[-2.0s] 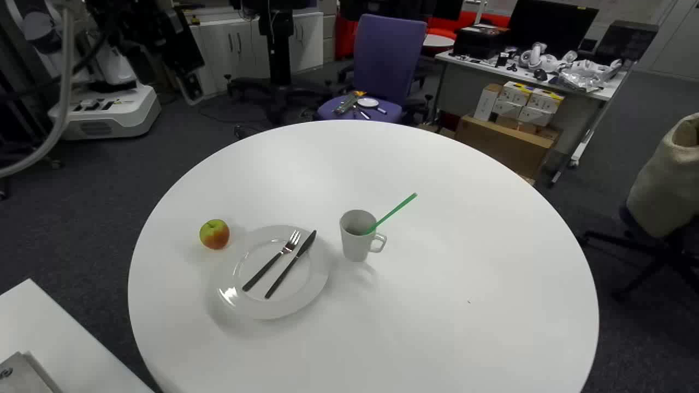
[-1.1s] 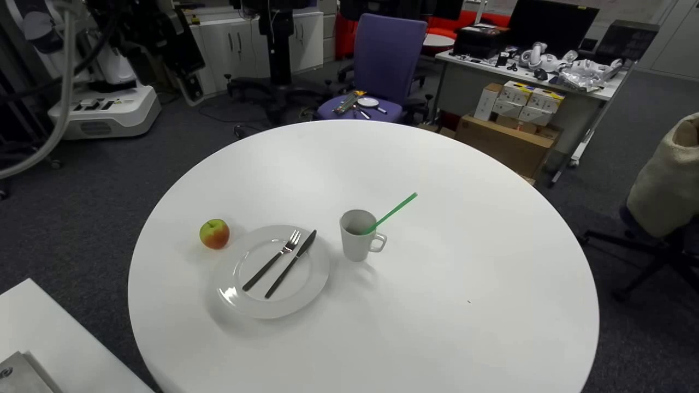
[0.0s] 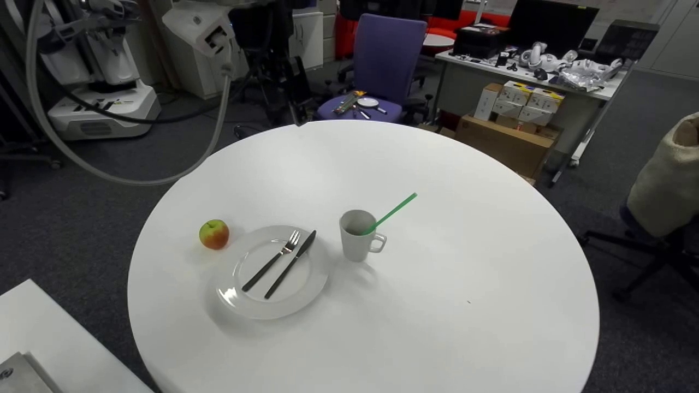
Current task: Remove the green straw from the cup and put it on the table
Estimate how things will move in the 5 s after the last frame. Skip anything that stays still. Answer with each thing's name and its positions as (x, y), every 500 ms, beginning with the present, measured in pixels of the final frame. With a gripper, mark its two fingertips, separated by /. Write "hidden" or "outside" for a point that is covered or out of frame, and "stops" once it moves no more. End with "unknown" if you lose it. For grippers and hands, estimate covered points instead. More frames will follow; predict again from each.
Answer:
green straw: (382, 221) (382, 221) (382, 221) (382, 221) (382, 221) (382, 221) (382, 221) (382, 221) (385, 207) (393, 175) (409, 179)
gripper: (304, 123)/(277, 105) (305, 120)/(279, 102) (344, 127)/(326, 104) (379, 164)/(374, 139) (391, 177)/(397, 157) (389, 189)/(400, 173) (397, 203)/(409, 189) (406, 210)/(415, 201) (414, 200)/(415, 199) (433, 145)/(433, 145) (459, 145)/(459, 145)

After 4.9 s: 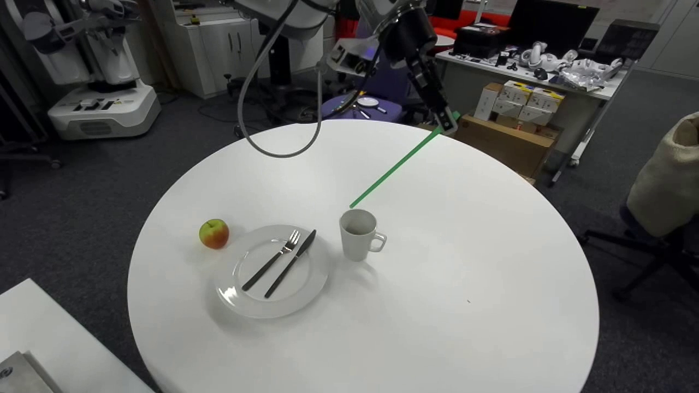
green straw: (404, 160) (423, 231) (423, 290) (385, 249) (380, 232) (378, 220) (363, 226) (363, 229) (366, 251) (381, 281) (391, 303)
gripper: (455, 133)/(455, 133) (489, 203)/(489, 203) (491, 272)/(490, 272) (439, 236)/(439, 235) (434, 227)/(434, 227) (428, 206)/(428, 206) (415, 213)/(415, 213) (417, 214)/(416, 214) (411, 236)/(410, 236) (425, 264)/(424, 263) (437, 286)/(437, 286)

